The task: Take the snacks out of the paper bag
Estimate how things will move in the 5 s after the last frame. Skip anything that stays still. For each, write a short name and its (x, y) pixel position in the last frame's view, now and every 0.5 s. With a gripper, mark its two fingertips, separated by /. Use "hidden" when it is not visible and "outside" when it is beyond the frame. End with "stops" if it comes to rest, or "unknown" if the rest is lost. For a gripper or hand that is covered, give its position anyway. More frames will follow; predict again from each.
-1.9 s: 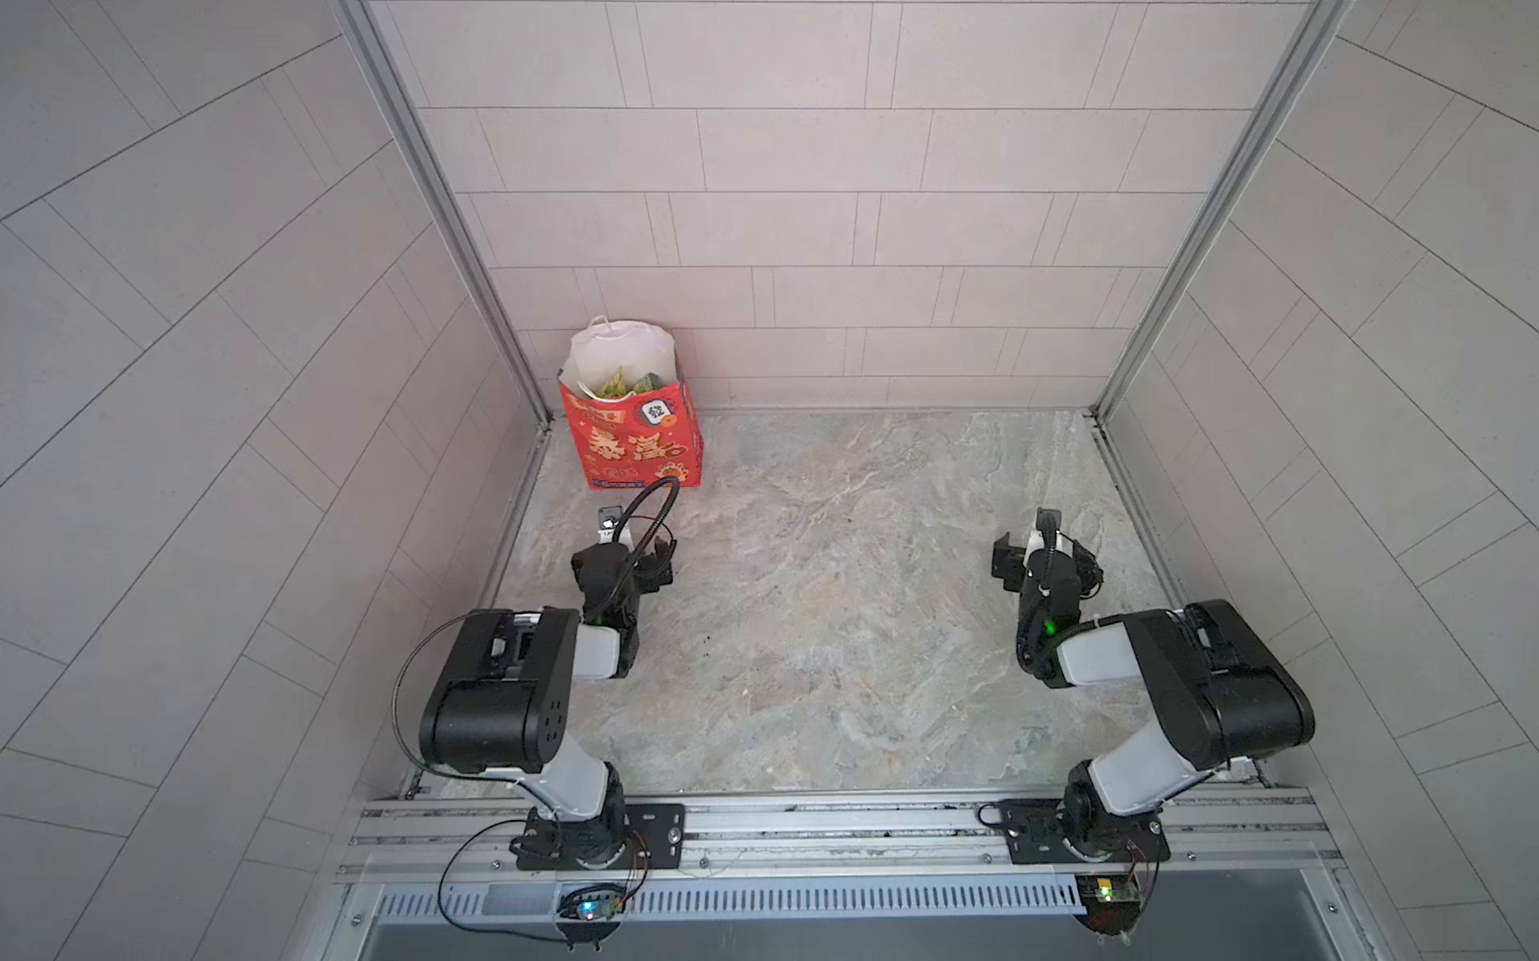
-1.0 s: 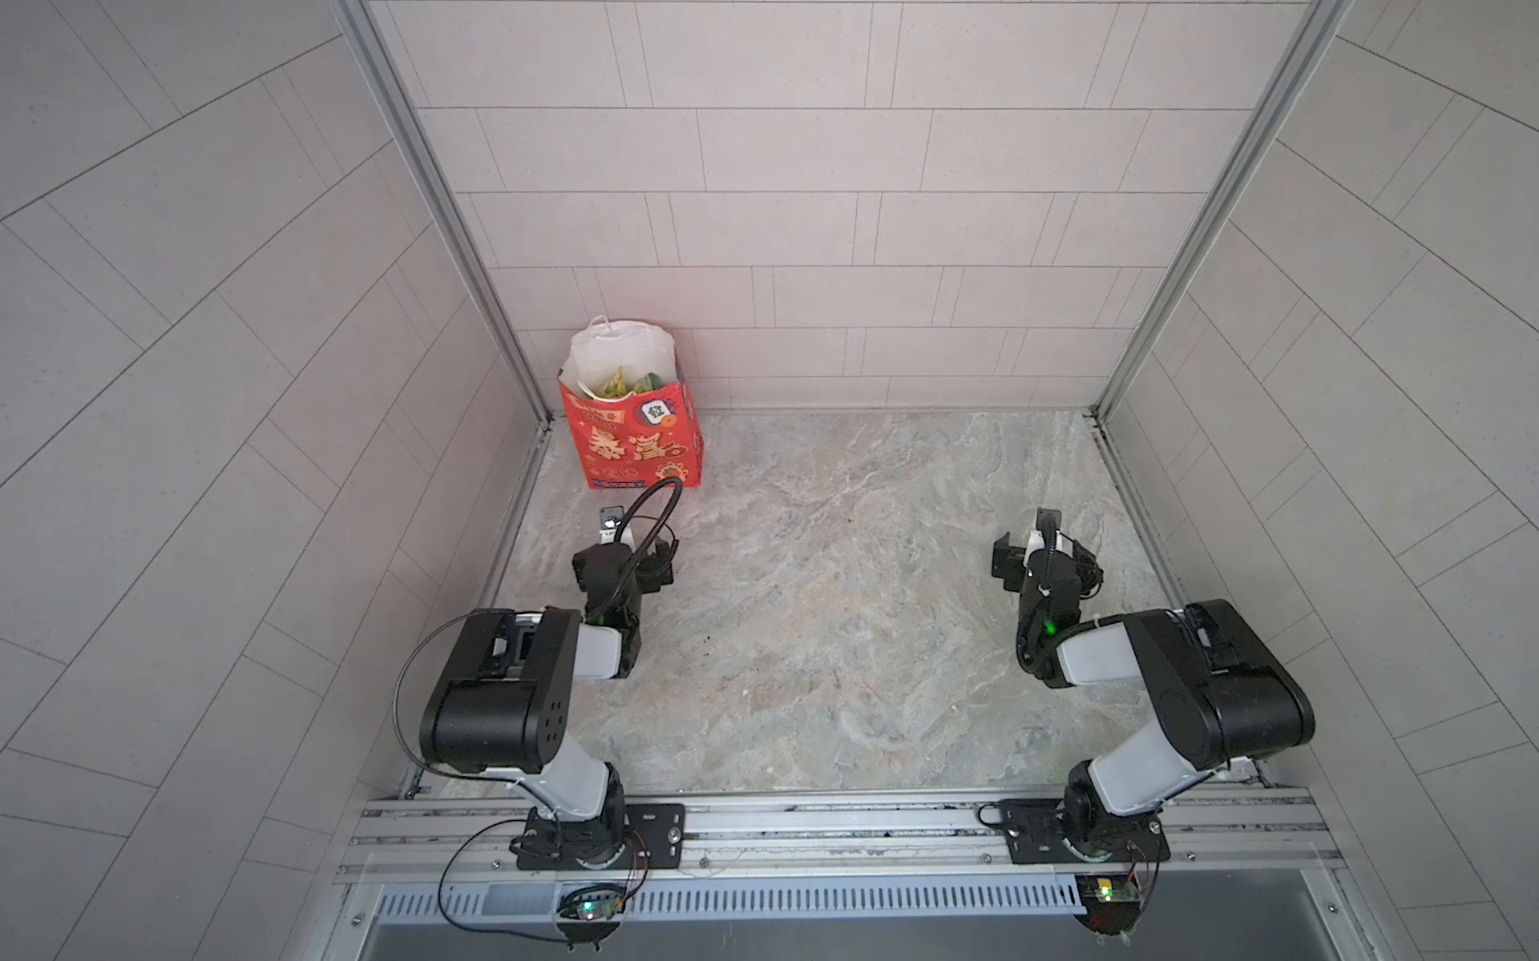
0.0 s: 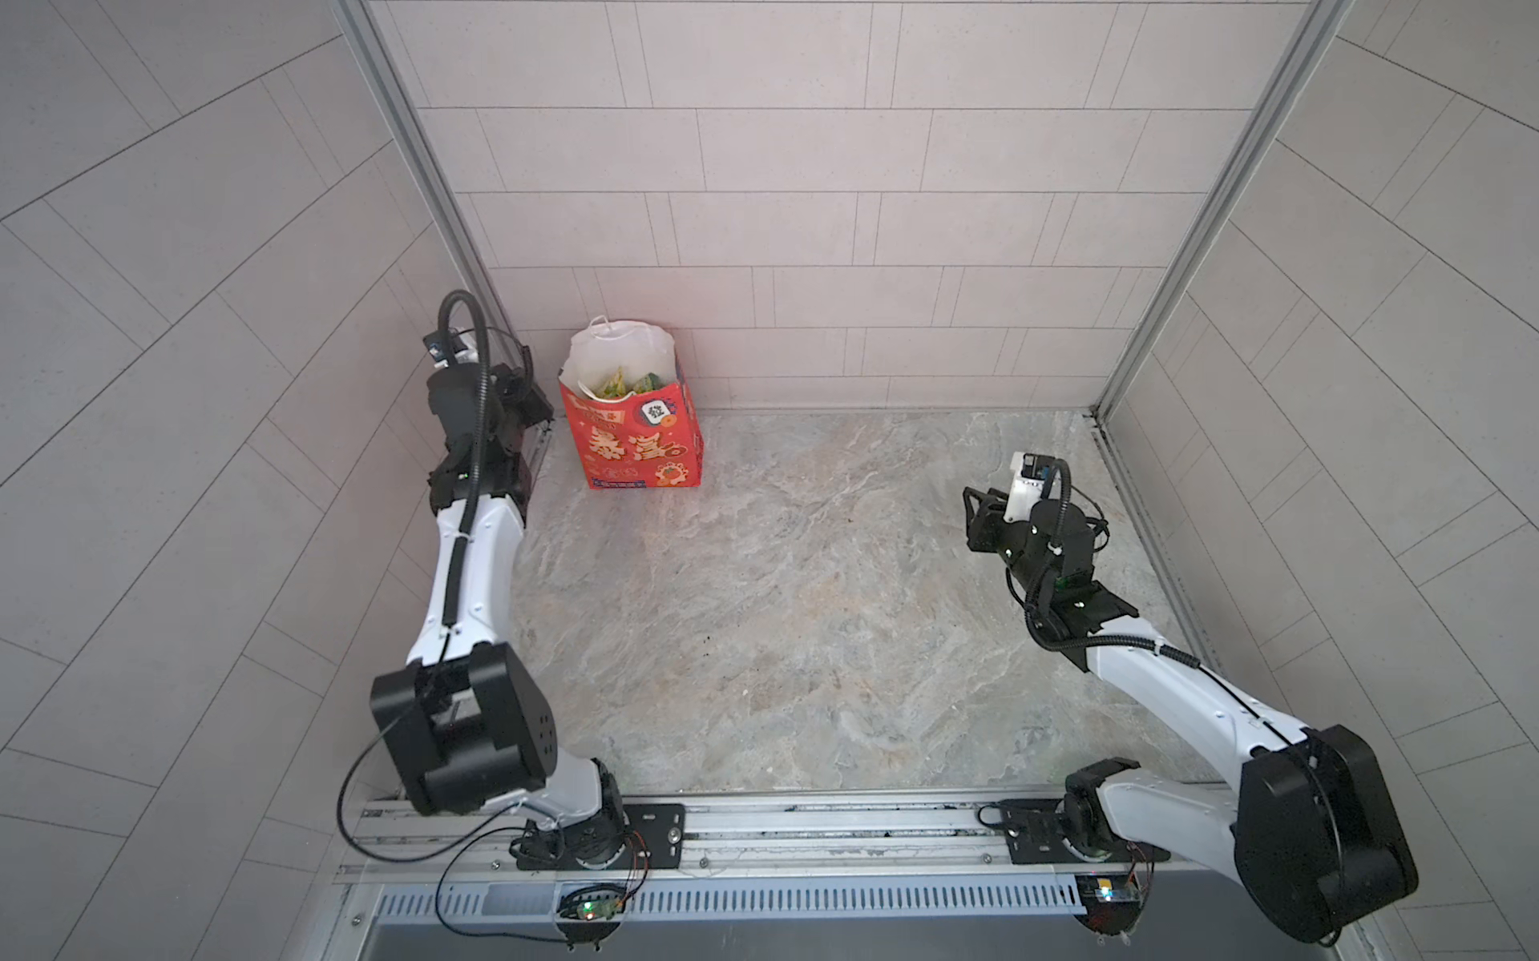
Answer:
red paper bag: (632, 411) (632, 411) (632, 411) (647, 411) (706, 423) (791, 444) (849, 461) stops
yellow chip bag: (618, 396) (618, 396) (618, 396) (634, 396) (698, 412) (784, 435) (837, 452) stops
green and yellow candy bag: (640, 394) (640, 394) (640, 394) (654, 394) (714, 408) (798, 430) (851, 447) stops
left gripper: (493, 360)/(529, 351) (538, 368)/(556, 381) (559, 384)/(571, 408) (579, 393)/(589, 419) (641, 407)/(649, 432) (729, 435)/(731, 456) (779, 459)/(779, 468) (750, 443)/(748, 454) (731, 425)/(732, 441) (714, 403)/(719, 426) (718, 401)/(725, 428)
right gripper: (967, 490)/(1024, 490) (932, 514)/(974, 510) (916, 525)/(949, 517) (915, 523)/(948, 515) (929, 485)/(964, 483) (940, 437)/(974, 442) (938, 430)/(952, 435) (929, 443)/(936, 437) (918, 472)/(926, 461) (911, 497)/(922, 489) (907, 502)/(917, 490)

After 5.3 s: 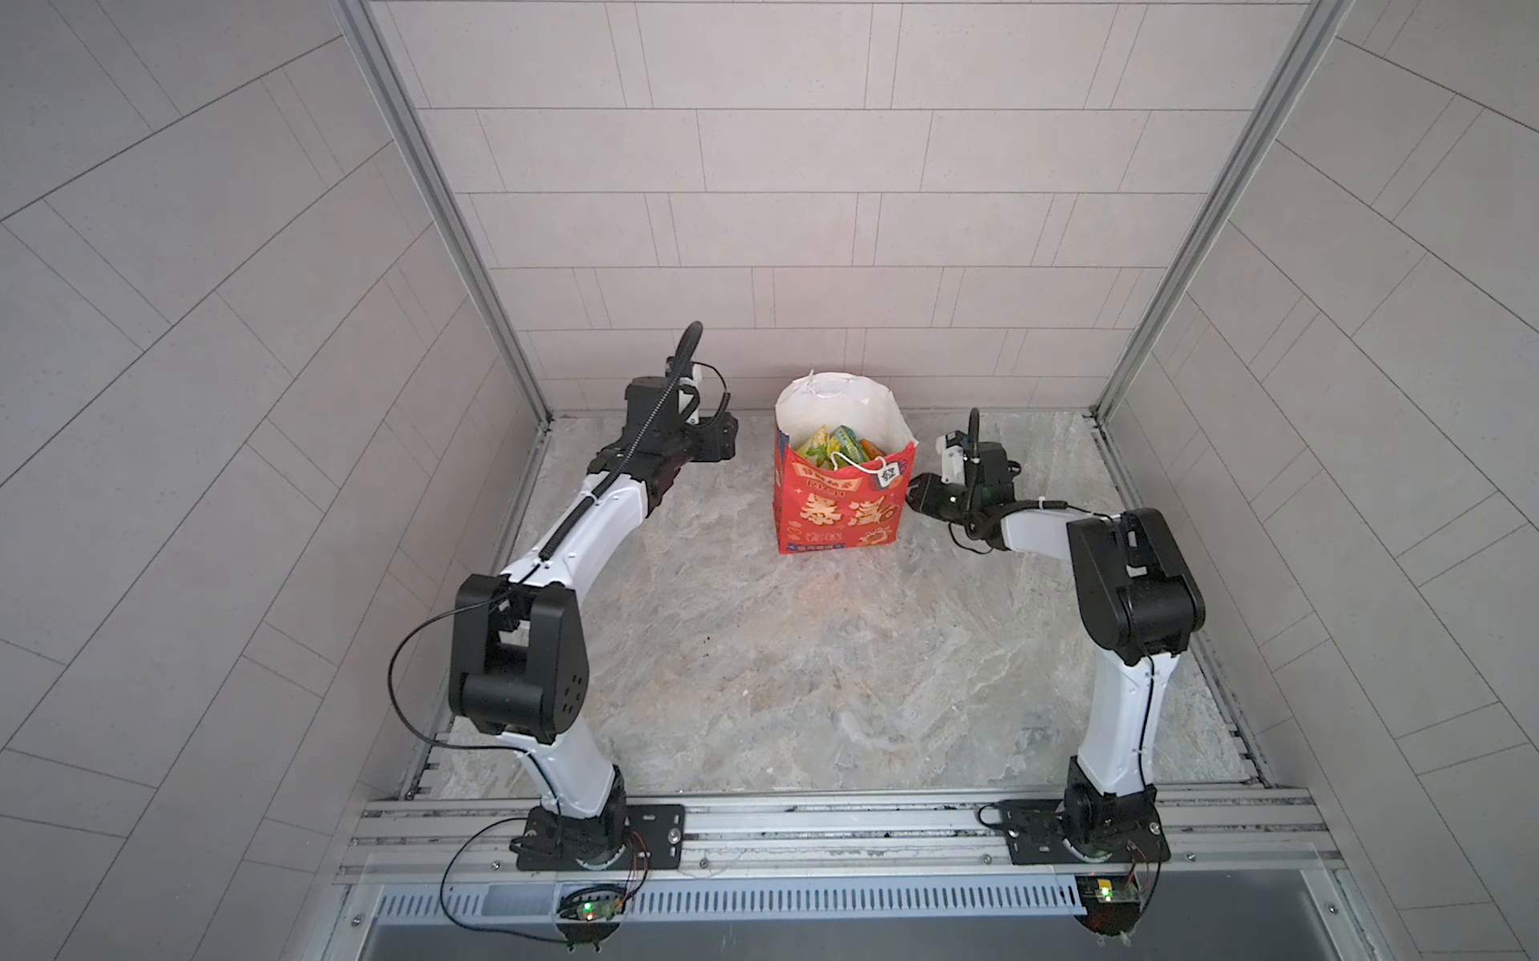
red paper bag: (842, 464) (832, 464) (822, 464) (818, 464) (818, 464) (820, 475) (825, 495) (825, 510) (816, 514) (816, 521) (827, 529)
yellow chip bag: (830, 454) (823, 453) (816, 452) (813, 452) (813, 452) (815, 468) (818, 500) (823, 527) (822, 533) (820, 536) (825, 545)
green and yellow candy bag: (846, 449) (838, 448) (830, 447) (827, 447) (827, 447) (829, 462) (833, 489) (836, 511) (830, 517) (827, 522) (833, 531)
left gripper: (729, 408)/(736, 435) (751, 387)/(758, 412) (773, 366)/(780, 389) (786, 367)/(783, 392) (790, 383)/(776, 408) (791, 414)/(777, 433) (794, 461)/(783, 475) (803, 499)/(793, 511) (805, 516)/(795, 528) (803, 532)/(794, 544) (802, 550)/(792, 562)
right gripper: (904, 497)/(914, 480) (899, 491)/(910, 480) (894, 485)/(906, 480) (898, 489)/(910, 485) (903, 497)/(915, 492) (893, 524)/(906, 518) (873, 570)/(887, 561) (853, 594)/(869, 583) (834, 597)/(854, 586) (842, 602)/(864, 589) (879, 595)/(900, 579)

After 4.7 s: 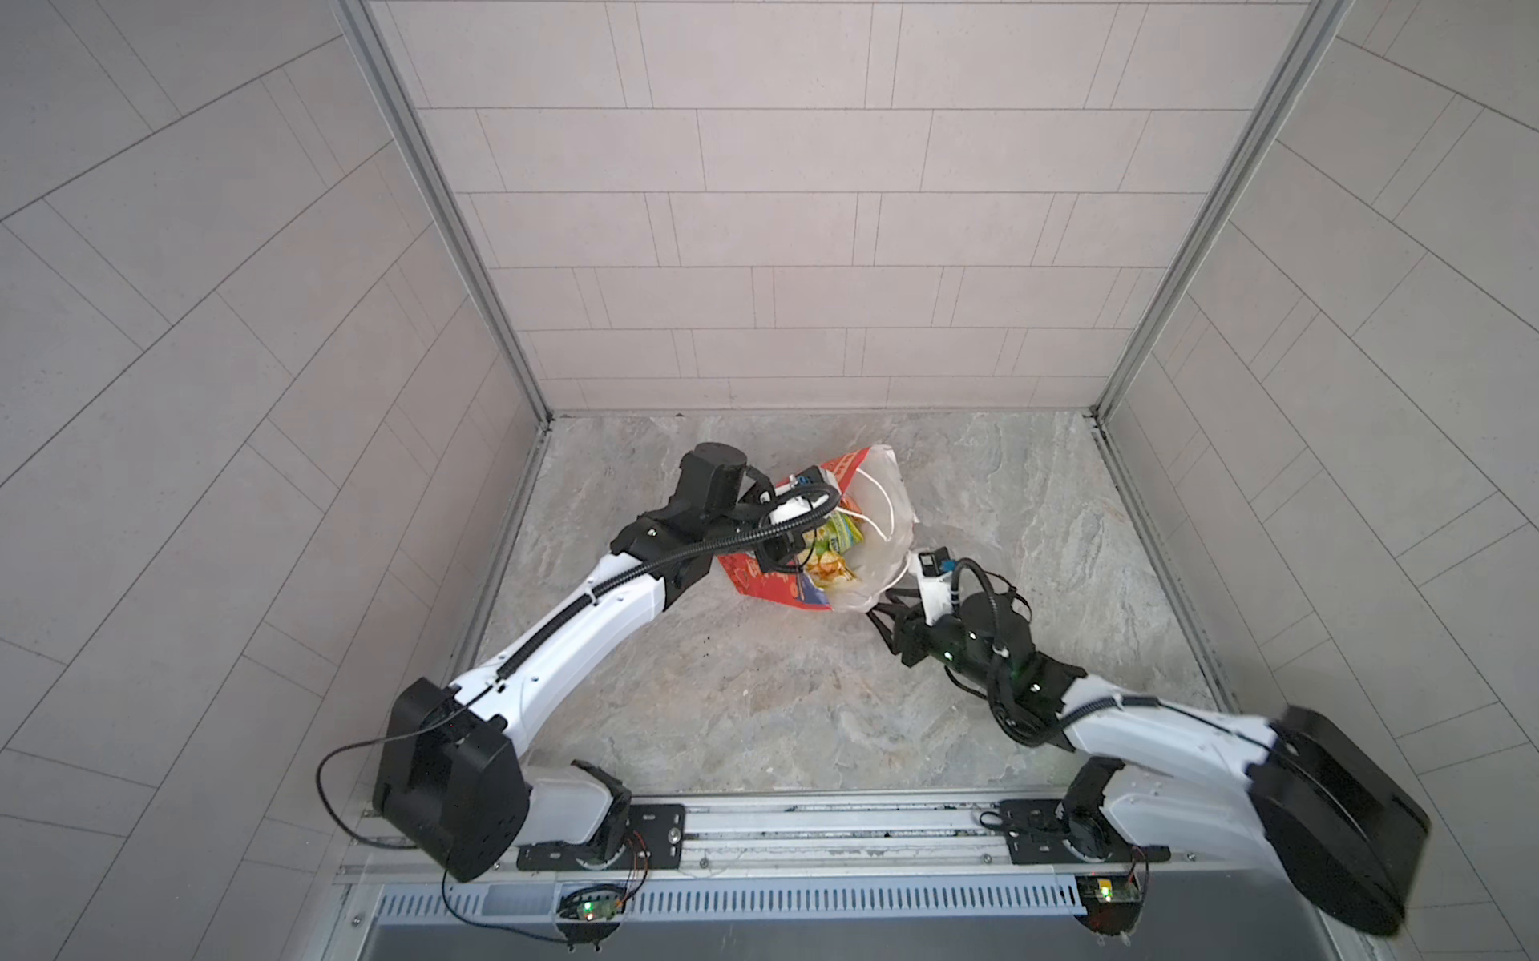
left gripper: (803, 548)/(794, 560) (801, 551)/(791, 563) (798, 555)/(788, 567) (796, 557)/(786, 569) (798, 559)/(788, 571) (798, 558)/(789, 570) (793, 533)/(783, 545) (781, 543)/(772, 555) (773, 555)/(764, 567) stops
right gripper: (866, 613)/(887, 593) (888, 583)/(908, 569) (910, 554)/(929, 545) (961, 524)/(977, 520) (956, 574)/(967, 566) (890, 608)/(903, 595) (829, 594)/(848, 583) (835, 608)/(856, 594) (928, 622)/(959, 612) (952, 545)/(979, 533) (844, 567)/(870, 548)

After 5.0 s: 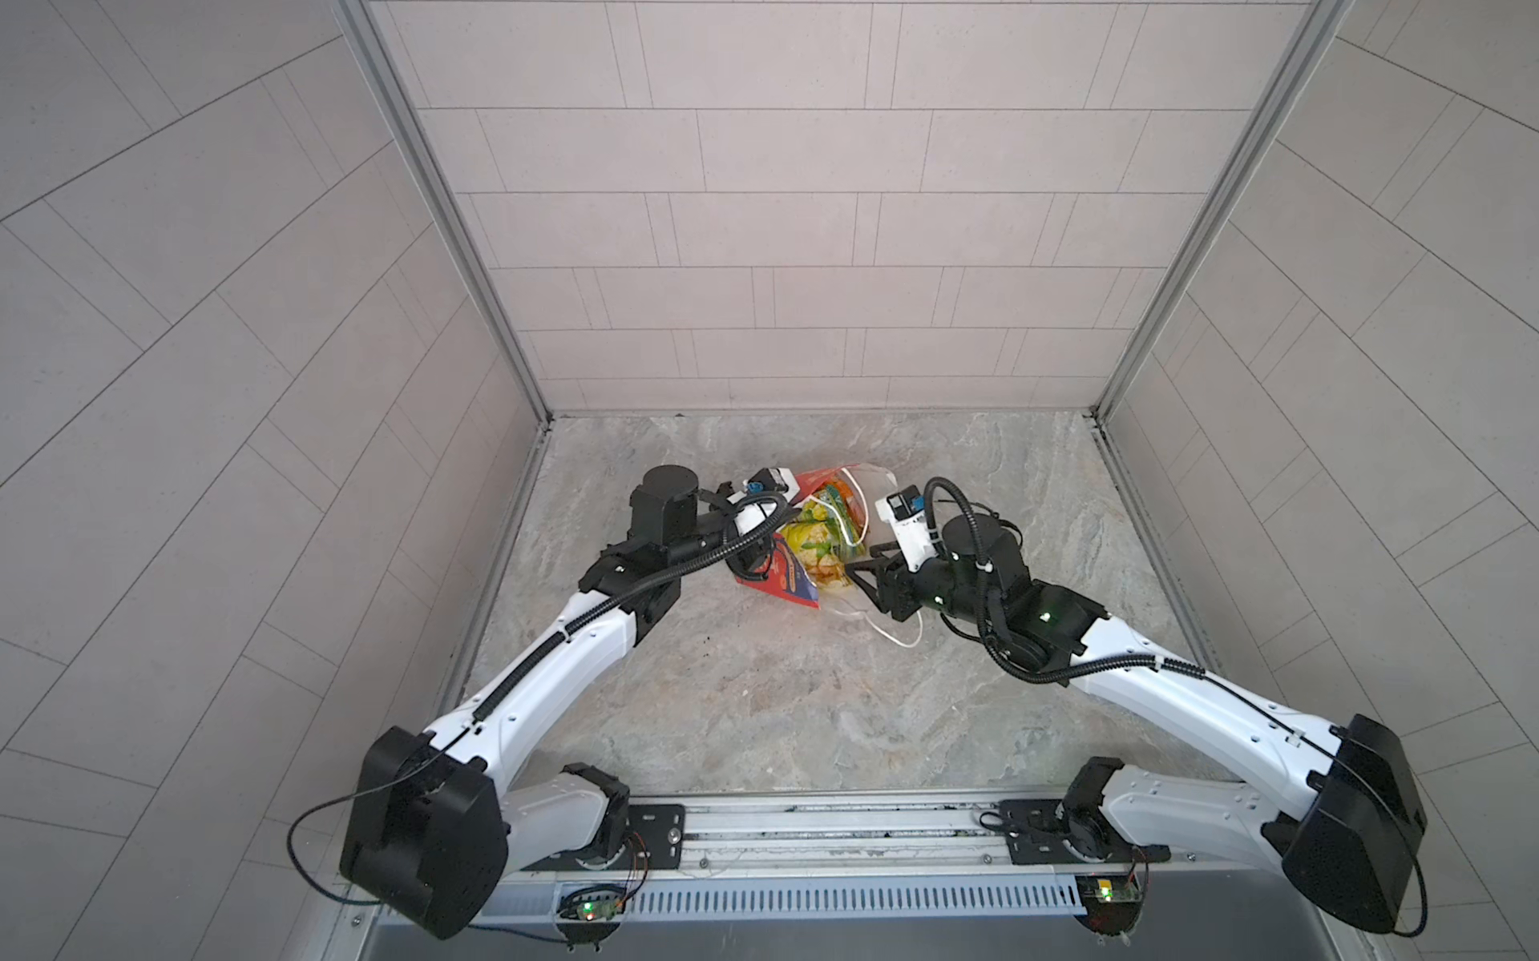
yellow chip bag: (818, 545) (818, 543) (818, 541) (817, 541) (815, 541) (815, 538) (825, 543) (871, 524) (923, 504) (1016, 468) (1077, 485)
right gripper: (844, 567)/(870, 548) (822, 560)/(849, 543) (820, 555)/(844, 541) (822, 550)/(841, 540) (810, 550)/(839, 536) (815, 548)/(827, 543) (839, 543)/(846, 538) (893, 519)/(900, 517) (945, 503)/(952, 498) (1036, 473)/(1043, 468) (1089, 495)/(1099, 491)

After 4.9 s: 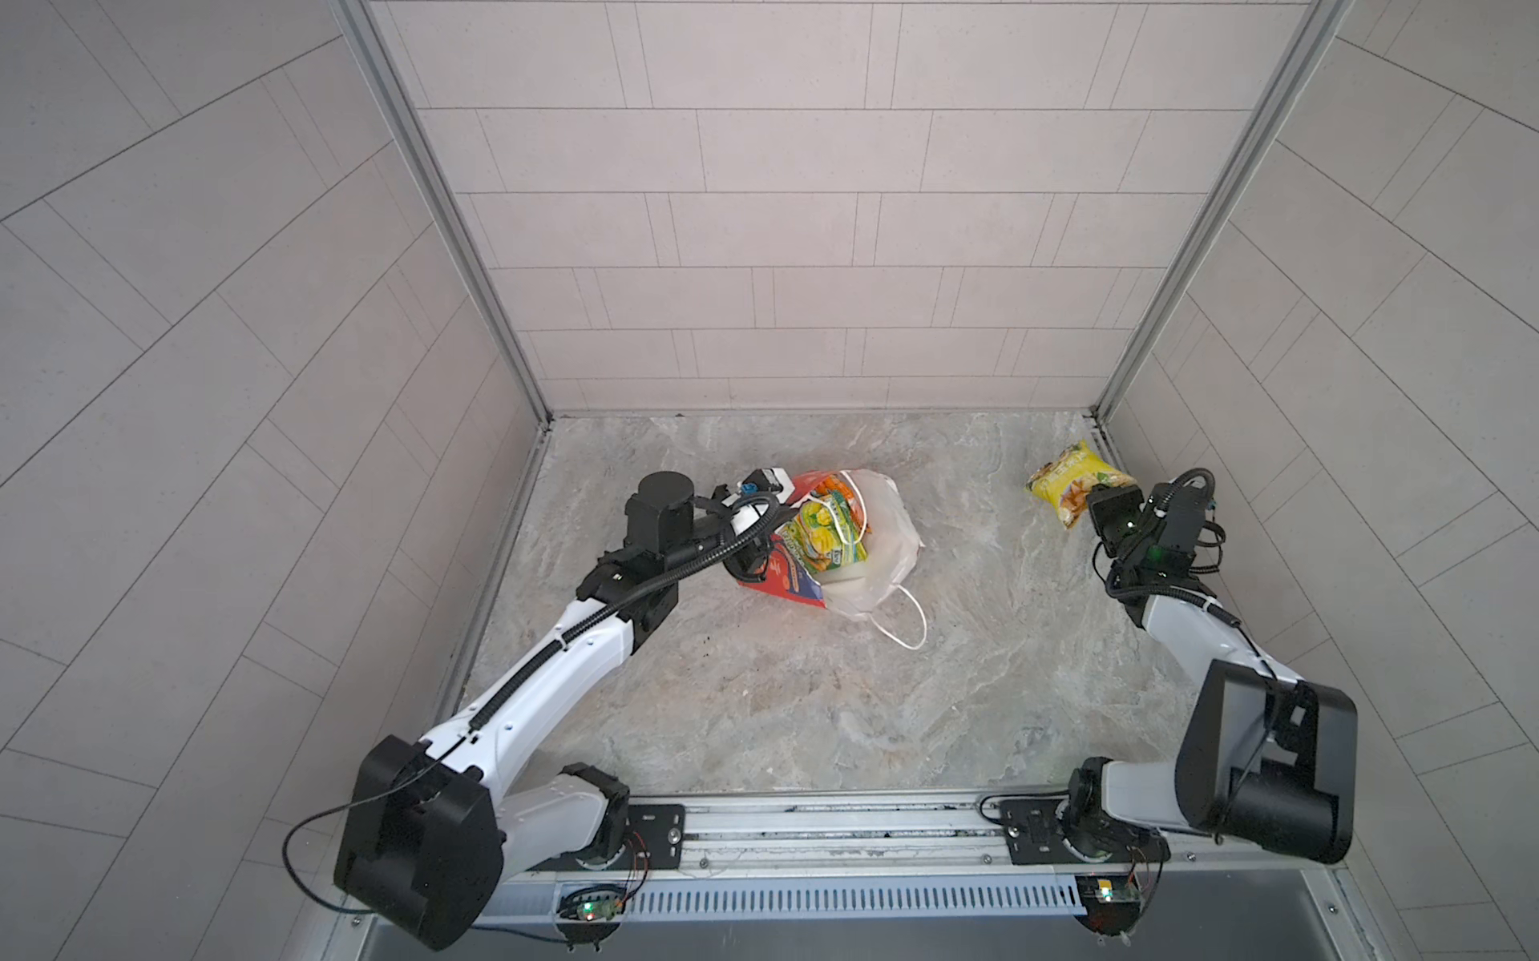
right gripper: (1089, 493)/(1099, 488) (1087, 506)/(1099, 503) (1083, 507)/(1105, 505) (1097, 499)/(1114, 487) (952, 454)/(967, 449) (890, 545)/(911, 536) (856, 553)/(880, 538) (841, 538)/(863, 523) (828, 528)/(848, 513) (819, 539)/(842, 521) (810, 550)/(836, 529)

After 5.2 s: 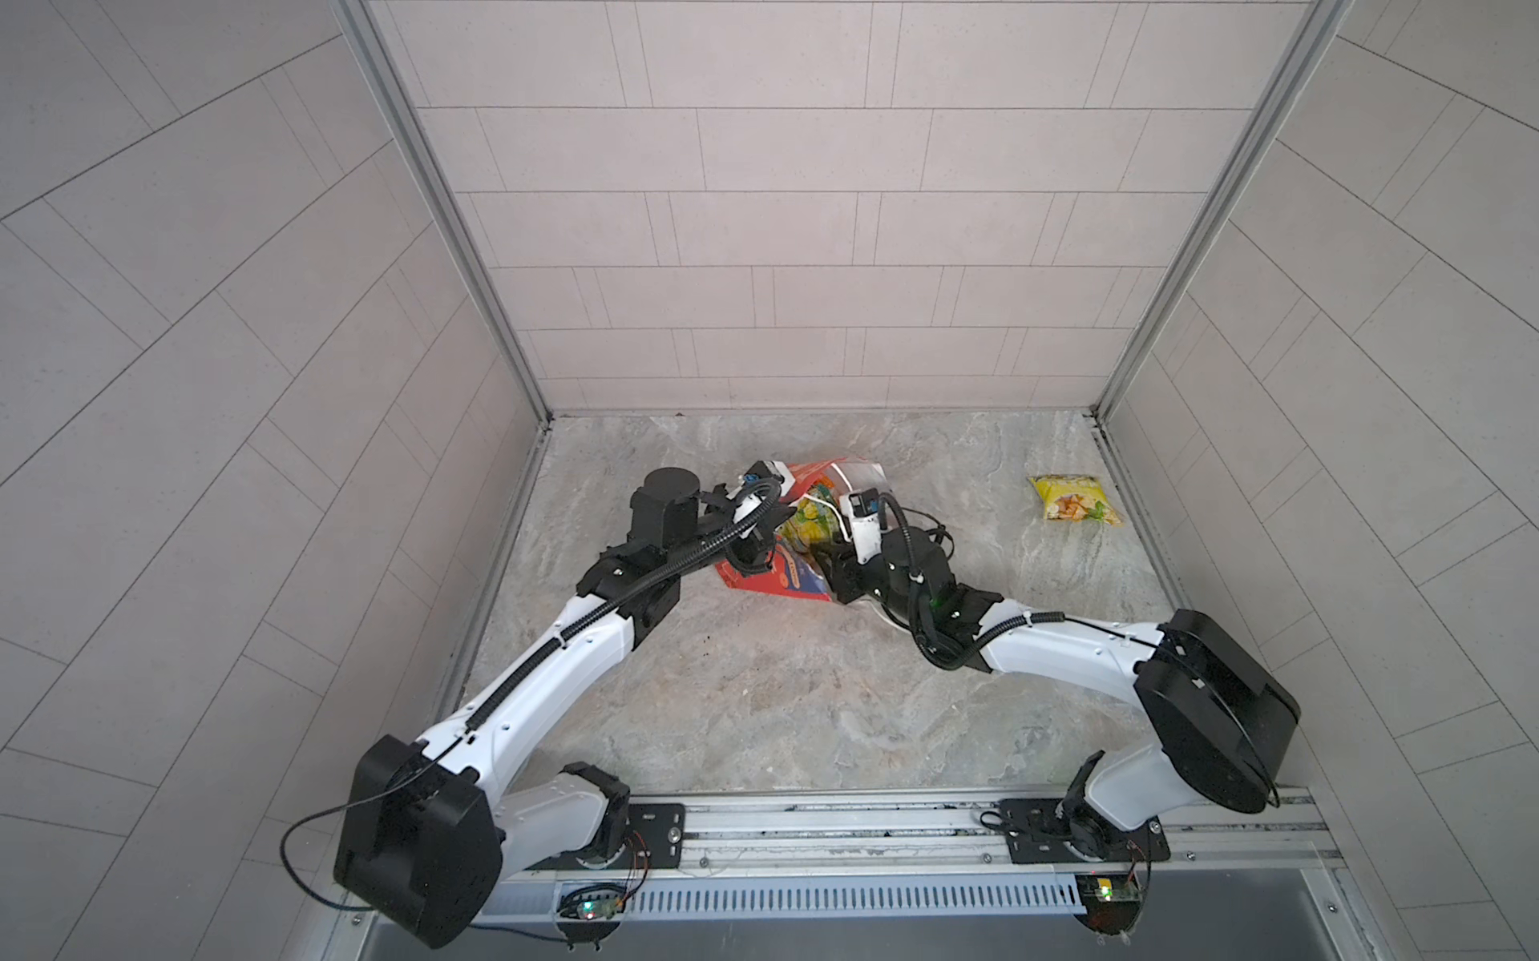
green and yellow candy bag: (813, 524) (812, 524) (810, 526) (807, 526) (801, 526) (805, 526) (819, 531) (850, 535) (915, 522) (960, 524) (970, 531)
right gripper: (806, 550)/(832, 529) (818, 528)/(842, 512) (812, 530)/(835, 512) (813, 517)/(832, 505) (799, 516)/(815, 507) (817, 514)/(825, 509) (853, 530)/(860, 525) (893, 527)/(900, 523) (957, 498)/(964, 493) (990, 489)/(1000, 479) (987, 488)/(998, 466)

